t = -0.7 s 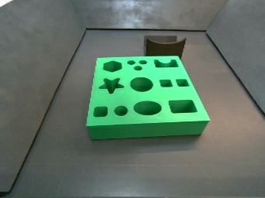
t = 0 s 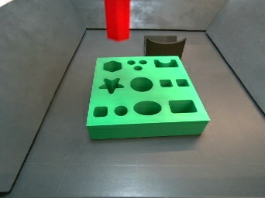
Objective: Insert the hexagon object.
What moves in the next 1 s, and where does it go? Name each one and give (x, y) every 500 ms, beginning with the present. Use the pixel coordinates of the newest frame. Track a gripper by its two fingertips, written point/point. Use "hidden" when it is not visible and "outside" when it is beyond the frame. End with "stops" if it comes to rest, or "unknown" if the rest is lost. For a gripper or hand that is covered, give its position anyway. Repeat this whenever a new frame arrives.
red hexagonal peg: (118, 12) (107, 34) (108, 43)
robot gripper: outside (94, 29)/(119, 27) (96, 38)/(120, 36)

